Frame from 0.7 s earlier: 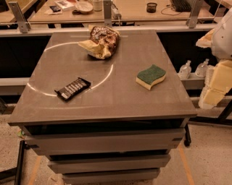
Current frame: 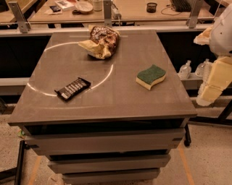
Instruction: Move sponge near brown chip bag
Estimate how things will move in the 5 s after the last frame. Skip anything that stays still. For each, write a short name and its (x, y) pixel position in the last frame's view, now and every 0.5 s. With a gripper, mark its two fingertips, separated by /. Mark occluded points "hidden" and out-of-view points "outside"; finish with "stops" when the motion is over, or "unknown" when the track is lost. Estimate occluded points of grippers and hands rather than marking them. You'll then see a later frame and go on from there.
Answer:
robot gripper: (202, 103)/(195, 41) (186, 96)/(187, 44) (169, 90)/(179, 46) (160, 87)/(179, 44) (157, 85)/(178, 44) (153, 85)/(176, 46) (146, 86)/(171, 51) (143, 89)/(167, 56) (141, 91)/(165, 60) (142, 91)/(160, 65) (142, 90)/(156, 68)

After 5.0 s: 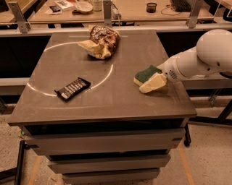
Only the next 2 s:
green and yellow sponge: (149, 77) (148, 78) (139, 72) (127, 63) (115, 54)
robot gripper: (142, 90)/(156, 68) (142, 89)/(155, 69) (135, 83)/(146, 63) (124, 74)/(134, 54) (113, 65)/(121, 45)

